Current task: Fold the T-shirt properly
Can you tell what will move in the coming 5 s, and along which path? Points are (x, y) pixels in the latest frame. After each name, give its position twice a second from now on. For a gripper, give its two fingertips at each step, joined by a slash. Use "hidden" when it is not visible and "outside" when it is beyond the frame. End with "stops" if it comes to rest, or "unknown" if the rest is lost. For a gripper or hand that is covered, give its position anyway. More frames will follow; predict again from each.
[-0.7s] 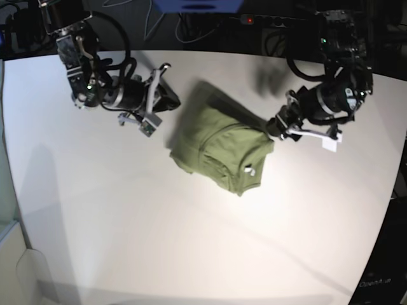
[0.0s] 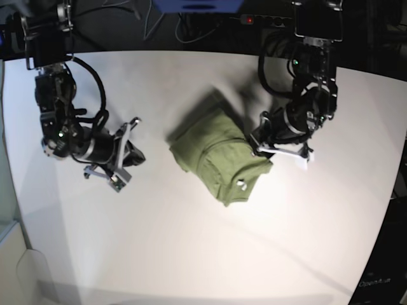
green T-shirt: (221, 156) (212, 167) (207, 173) (207, 173) (207, 173) (207, 173) (205, 173) (206, 173) (206, 173) (207, 171) (203, 171)
robot's left gripper: (266, 140)/(254, 149) (253, 173)/(241, 182) (249, 178)/(236, 187) (268, 169)/(254, 177) (277, 121)/(263, 127) (278, 118)/(264, 124) (280, 117)/(265, 123) (280, 117)/(265, 123) (280, 117)/(265, 123) (280, 117)/(265, 123) (284, 109)/(269, 114)
robot's right gripper: (144, 162)/(144, 162) (159, 169)/(159, 169) (173, 151)/(172, 151) (138, 154)/(138, 154) (190, 165)/(189, 166) (206, 164)/(206, 164) (196, 164)/(196, 164) (212, 172)/(212, 173) (232, 166)/(231, 166) (241, 150)/(240, 150) (226, 162)/(225, 163)

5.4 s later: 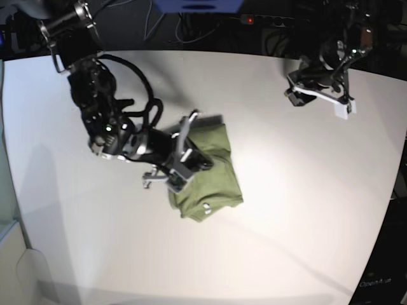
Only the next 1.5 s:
robot's left gripper: (309, 100)/(294, 106) (321, 63)/(305, 67) (297, 26)/(280, 26) (296, 19)/(281, 16)
robot's right gripper: (213, 166)/(213, 167) (129, 128)/(129, 129) (102, 68)/(102, 68) (122, 16)/(122, 16)

